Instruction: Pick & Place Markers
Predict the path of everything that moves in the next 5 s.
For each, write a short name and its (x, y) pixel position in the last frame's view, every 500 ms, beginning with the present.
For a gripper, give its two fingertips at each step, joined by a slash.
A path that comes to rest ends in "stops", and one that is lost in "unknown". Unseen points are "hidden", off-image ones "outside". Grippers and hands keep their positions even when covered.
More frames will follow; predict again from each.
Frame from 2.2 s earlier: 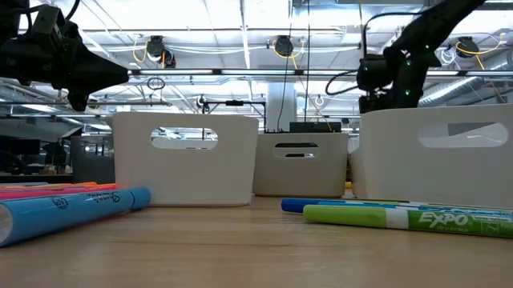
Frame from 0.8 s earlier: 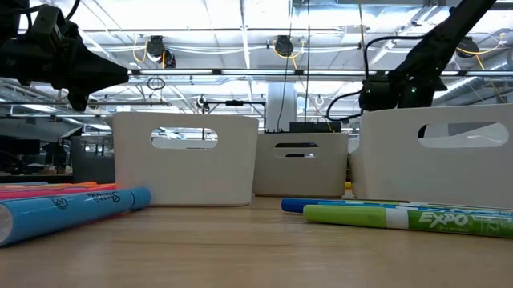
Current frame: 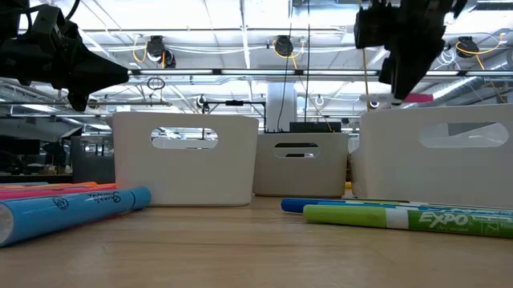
yellow-capped white marker: (361, 186) (361, 186) (361, 186) (361, 186) (361, 186) (361, 185) (361, 175) (362, 125) (370, 97) (387, 102) (404, 106)
robot's right gripper: (392, 102)/(391, 103) (400, 111)/(395, 119) (362, 116)/(359, 116) (346, 136)/(346, 134) (356, 180)/(353, 178) (366, 193)/(363, 191) (367, 187)/(366, 187) (351, 124)/(350, 125) (379, 98)/(378, 100) (407, 114)/(405, 116) (407, 116)/(405, 118)

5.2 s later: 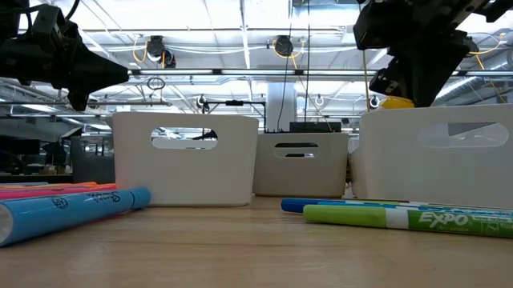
robot's right gripper: (407, 116)/(405, 118) (409, 114)/(402, 120) (372, 120)/(368, 123) (346, 123)/(350, 122) (351, 167)/(357, 166) (346, 176)/(357, 175) (359, 189)/(369, 187) (352, 185)/(358, 182) (353, 193)/(356, 191) (358, 194)/(359, 194) (351, 152)/(352, 152)

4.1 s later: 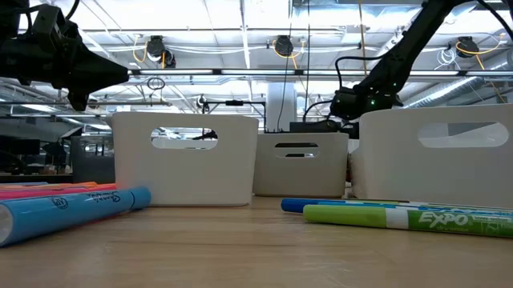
robot's right gripper: (356, 194)/(358, 192) (358, 191)/(358, 190) (352, 143)/(352, 143) (370, 113)/(371, 114) (423, 98)/(422, 101) (429, 111)/(427, 115) (409, 106)/(403, 113) (346, 104)/(347, 106) (339, 150)/(343, 149) (341, 188)/(345, 187) (342, 189)/(346, 189)

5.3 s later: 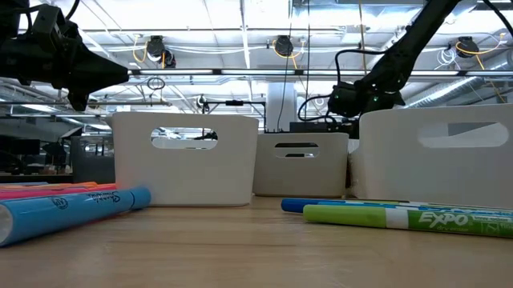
black-capped white marker: hidden hidden (354, 84) hidden (418, 111) (418, 111) (417, 111) (416, 110) hidden hidden hidden
robot's right gripper: (344, 189)/(345, 189) (340, 151)/(341, 151) (354, 92)/(354, 93) (434, 111)/(433, 113) (433, 118)/(433, 120) (433, 118)/(433, 120) (433, 118)/(432, 120) (425, 102)/(418, 116) (427, 20)/(411, 45) (423, 13)/(412, 26) (416, 57)/(408, 64)

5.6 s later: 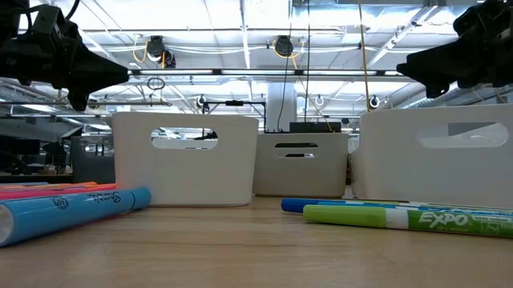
robot's left gripper: (129, 78)/(127, 72) (129, 78)/(127, 72) (130, 55)/(128, 49) (122, 67)/(125, 63) (149, 50)/(152, 47) (219, 99)/(227, 97) (222, 166)/(240, 163) (218, 180)/(236, 179) (210, 183)/(227, 184) (220, 184)/(223, 184) (248, 169)/(249, 169)

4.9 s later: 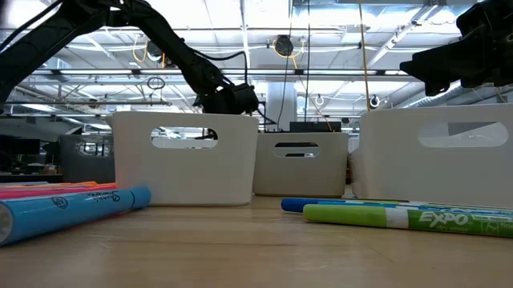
thin yellow marker: hidden hidden hidden hidden hidden hidden hidden (164, 105) (130, 127) (122, 149) hidden
robot's left gripper: (243, 178)/(244, 178) (239, 95)/(239, 95) (232, 134)/(242, 134) (224, 178)/(236, 178) (217, 187)/(225, 188) (218, 192)/(220, 192) (219, 144)/(220, 143) (139, 84)/(141, 85) (130, 137)/(133, 137) (110, 148)/(122, 150) (179, 103)/(190, 97)

